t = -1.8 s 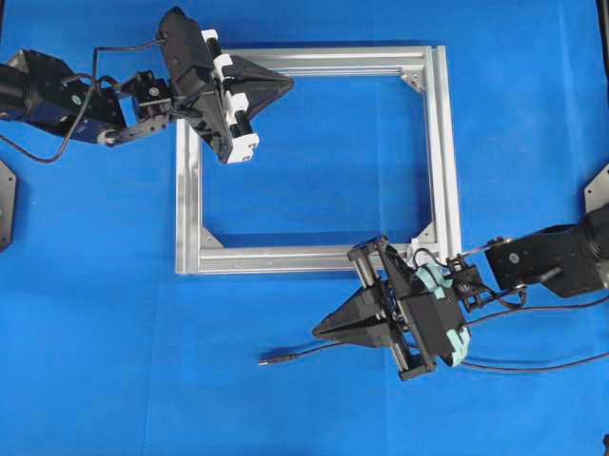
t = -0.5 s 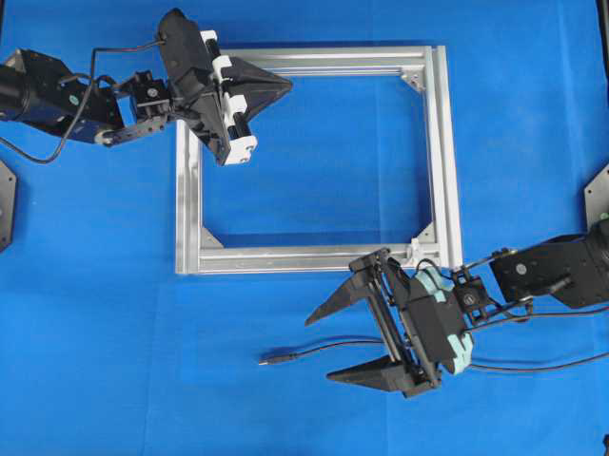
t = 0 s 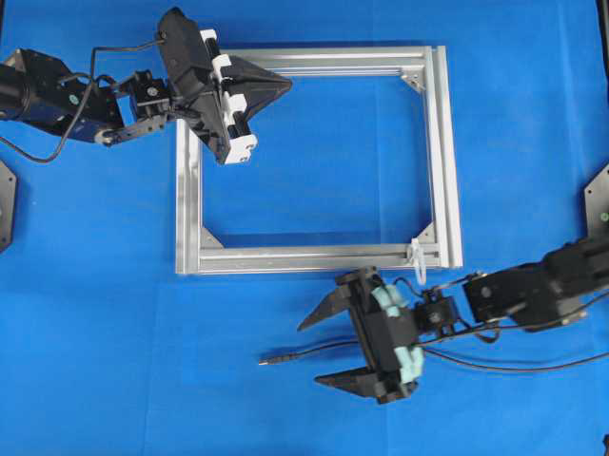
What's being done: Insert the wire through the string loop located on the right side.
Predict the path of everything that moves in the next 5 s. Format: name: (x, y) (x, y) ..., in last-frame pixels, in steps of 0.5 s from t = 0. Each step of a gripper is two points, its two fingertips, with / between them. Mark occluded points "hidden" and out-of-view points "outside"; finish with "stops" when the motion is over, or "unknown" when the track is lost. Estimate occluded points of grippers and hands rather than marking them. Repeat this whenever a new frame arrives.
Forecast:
black wire with plug: (433, 353) (433, 353) (431, 351) (431, 351) (433, 349) (434, 349) (434, 349) (434, 348) (450, 338) (488, 313) (516, 293)
robot's right gripper: (306, 389)/(289, 326) (301, 382)/(289, 324) (295, 353)/(294, 352) (296, 355)/(296, 353) (303, 356)/(302, 355) (303, 356)/(303, 354) (303, 356)/(303, 354) (303, 356)/(303, 354) (322, 351)/(322, 349) (415, 323)/(415, 321) (474, 302)/(473, 301)

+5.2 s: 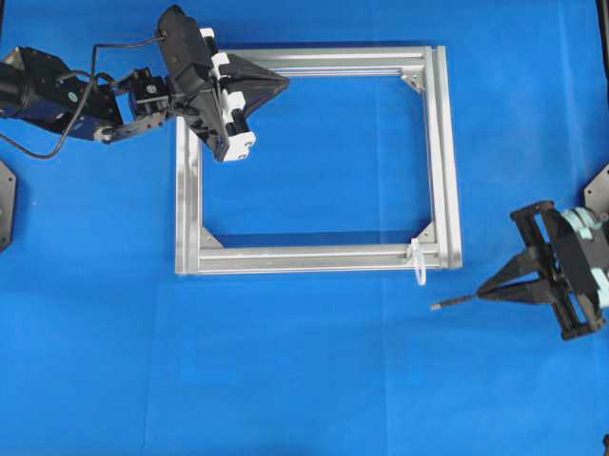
black wire with plug: (520, 290) (517, 266) (517, 251) (517, 248) (517, 248) (517, 248) (517, 248) (504, 252) (491, 256) stops
robot's left gripper: (279, 85)/(280, 89) (279, 87)/(281, 91) (280, 87)/(281, 91) (280, 88)/(281, 92) (279, 88)/(281, 92) (279, 88)/(281, 92) (279, 88)/(281, 92) (280, 87)/(281, 91) (279, 88)/(281, 91) (283, 138)/(284, 142) (274, 234)/(274, 239)
robot's right gripper: (474, 299)/(474, 297) (469, 259)/(469, 257) (469, 255)/(469, 253) (469, 255)/(469, 253) (469, 255)/(469, 253) (469, 255)/(468, 253) (469, 255)/(468, 253) (442, 256)/(442, 254) (413, 260)/(413, 259) stops

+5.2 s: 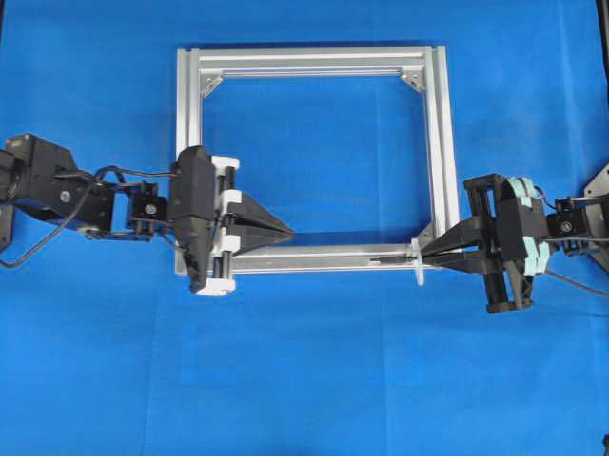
robot's left gripper: (279, 235)/(279, 239) (353, 248)/(353, 252) (382, 255)/(382, 259) (383, 242)/(382, 276) (389, 229)/(388, 294) (384, 233)/(384, 295) (385, 235)/(385, 297) (385, 235)/(384, 296) (387, 250)/(388, 281) (392, 258)/(392, 267) (392, 257)/(392, 266)
robot's right gripper: (413, 260)/(413, 259) (413, 260)/(413, 259) (413, 260)/(413, 259) (413, 260)/(413, 259) (413, 260)/(413, 259) (414, 260)/(414, 259) (414, 260)/(414, 259) (414, 260)/(414, 259) (414, 260)/(414, 259) (414, 260)/(414, 259) (422, 278)/(418, 244)

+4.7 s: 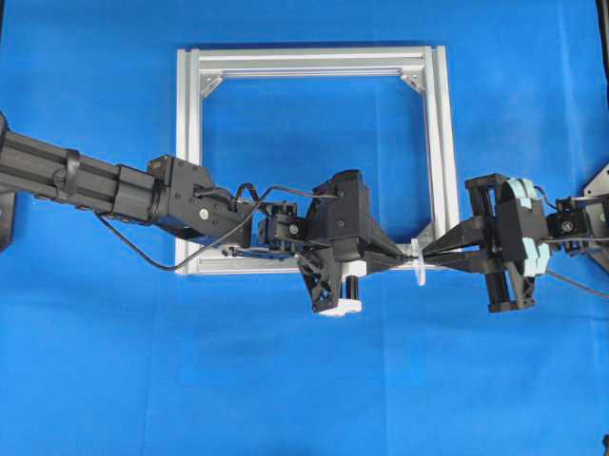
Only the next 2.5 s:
black wire with plug: (491, 256) (483, 256) (476, 255) (431, 268) (397, 275) (378, 272)
robot's left gripper: (392, 258)/(392, 268) (392, 256)/(392, 266) (366, 254)/(366, 264) (278, 261)/(277, 271) (183, 269)/(181, 279) (154, 262)/(152, 271)
robot's right gripper: (416, 261)/(416, 259) (425, 295)/(416, 229) stops

